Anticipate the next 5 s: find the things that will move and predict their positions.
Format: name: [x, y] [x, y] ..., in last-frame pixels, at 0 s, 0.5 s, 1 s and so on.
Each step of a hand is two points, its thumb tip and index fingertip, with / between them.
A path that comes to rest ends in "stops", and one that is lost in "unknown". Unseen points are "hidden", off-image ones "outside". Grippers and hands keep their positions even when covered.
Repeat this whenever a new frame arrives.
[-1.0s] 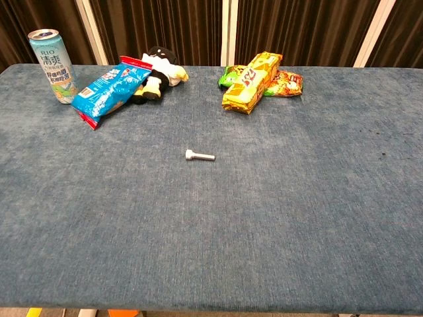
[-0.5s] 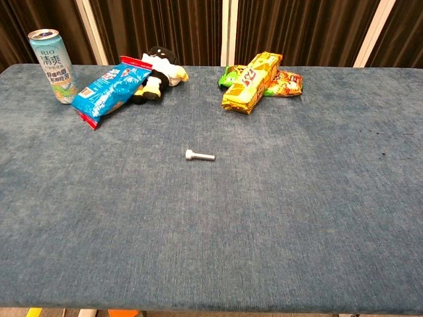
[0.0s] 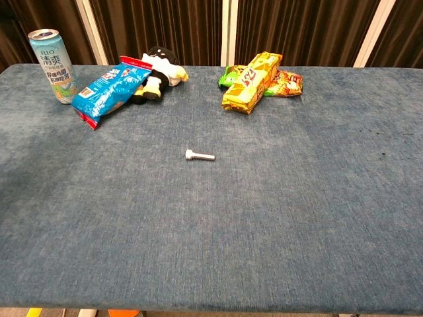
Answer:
silver metal bolt: [200, 156] [200, 156] [200, 156] [200, 157] [198, 158] [200, 158] [202, 141] [193, 136] [185, 141] stops
five-fingered robot hand: outside [144, 127]/[159, 110] [188, 158]/[199, 145] [202, 170]/[211, 158] [202, 168]/[206, 160] [204, 165]/[208, 158] [209, 139]/[210, 135] [196, 135]/[196, 129] [186, 138]/[186, 133] [184, 142]/[188, 136] [180, 132]/[192, 102]

